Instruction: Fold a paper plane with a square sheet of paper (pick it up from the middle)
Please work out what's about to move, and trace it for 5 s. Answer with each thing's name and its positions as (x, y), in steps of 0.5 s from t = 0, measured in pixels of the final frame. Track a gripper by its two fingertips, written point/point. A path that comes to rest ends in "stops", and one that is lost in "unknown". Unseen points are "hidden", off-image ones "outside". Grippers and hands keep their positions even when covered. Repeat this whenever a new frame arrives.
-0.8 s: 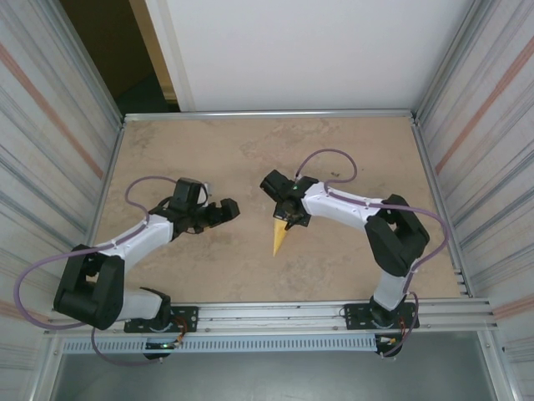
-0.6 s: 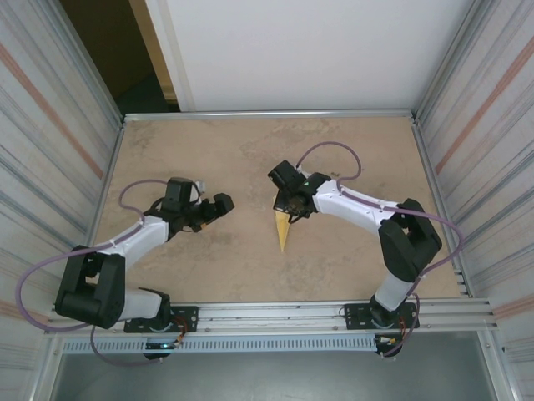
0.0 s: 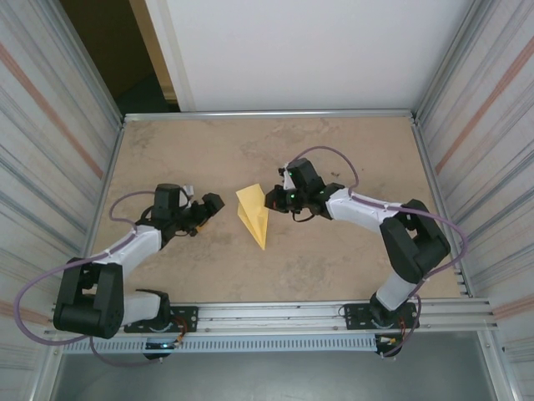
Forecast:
yellow paper plane: (254, 213) (268, 221) (273, 221) stops
robot's left gripper: (209, 220)/(224, 205) (224, 227)/(239, 215) (250, 222)/(260, 217) (260, 220)/(265, 217) (260, 215)/(261, 215) (256, 219)/(256, 219) (258, 218)/(258, 217) stops
robot's right gripper: (265, 203)/(265, 203) (278, 212)/(278, 212) (284, 214)/(284, 214) (285, 214)/(285, 214) (290, 211)/(290, 211) (295, 213)/(295, 213) (289, 210)/(297, 213) (279, 224)/(288, 225) (274, 225)/(284, 227) (265, 229)/(277, 230) (269, 230)/(280, 230)

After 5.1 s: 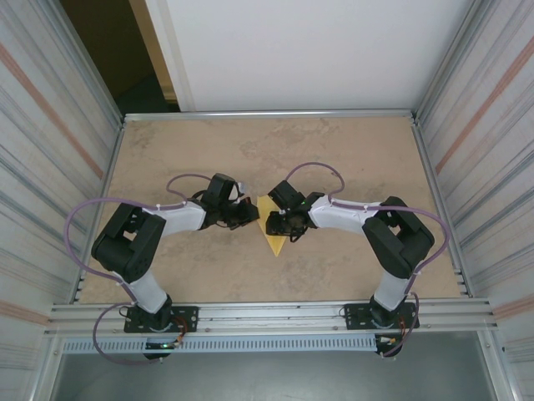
yellow paper plane: (275, 221) (274, 221) (276, 220) (283, 206) (288, 195) (286, 194) (287, 191) (288, 188) stops
robot's left gripper: (260, 217)/(260, 217) (260, 217)/(260, 217) (245, 212)/(254, 207) (215, 214)/(235, 204) (213, 217)/(235, 206) (212, 220)/(235, 209) (212, 220)/(235, 209) (212, 221)/(234, 210) (199, 203)/(223, 192) (148, 204)/(177, 194) (148, 203)/(177, 198)
robot's right gripper: (271, 230)/(280, 230) (271, 231)/(278, 231) (278, 227)/(279, 227) (287, 199)/(287, 199) (289, 205)/(294, 204) (287, 204)/(295, 204) (284, 196)/(292, 196) (286, 196)/(295, 196) (299, 167)/(315, 168) (380, 184)/(410, 198) (378, 193)/(406, 204)

